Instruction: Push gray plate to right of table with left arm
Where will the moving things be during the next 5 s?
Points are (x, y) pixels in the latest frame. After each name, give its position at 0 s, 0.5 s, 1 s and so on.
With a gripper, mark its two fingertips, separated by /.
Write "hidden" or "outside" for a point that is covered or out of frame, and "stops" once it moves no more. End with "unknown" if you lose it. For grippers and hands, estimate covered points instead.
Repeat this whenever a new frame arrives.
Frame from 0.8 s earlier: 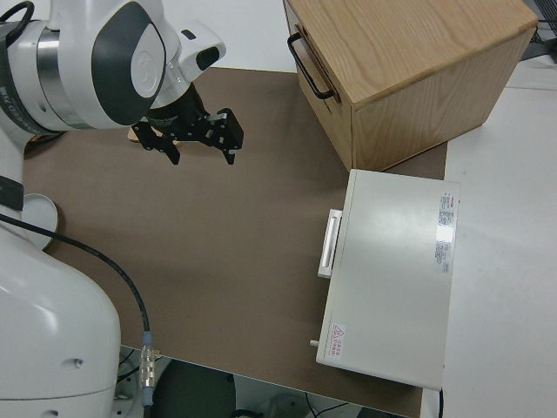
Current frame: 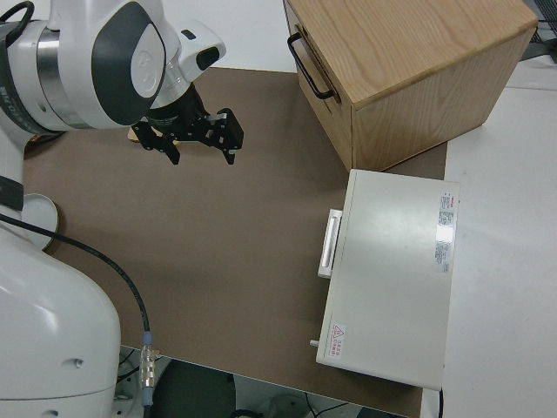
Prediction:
gray plate: (25, 226) (25, 226) (25, 226) (25, 226) (25, 226) (26, 225) (27, 224) (29, 223) (44, 223) (70, 224) (96, 225)

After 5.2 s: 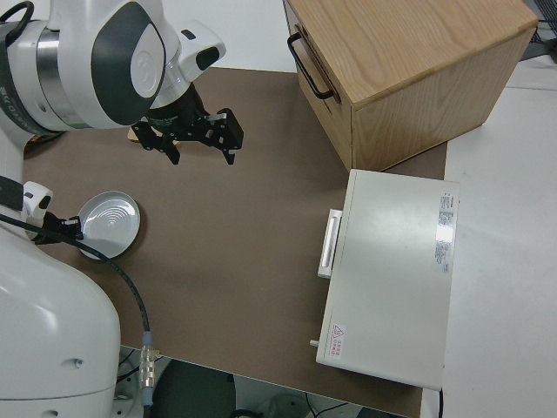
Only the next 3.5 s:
gray plate: (107, 226) (139, 233) (167, 239) stops
left gripper: (83, 236)/(80, 239) (115, 239)/(112, 245) (144, 241)/(141, 251) (147, 241)/(142, 248) (107, 219)/(84, 225) (76, 201)/(37, 207) outside outside

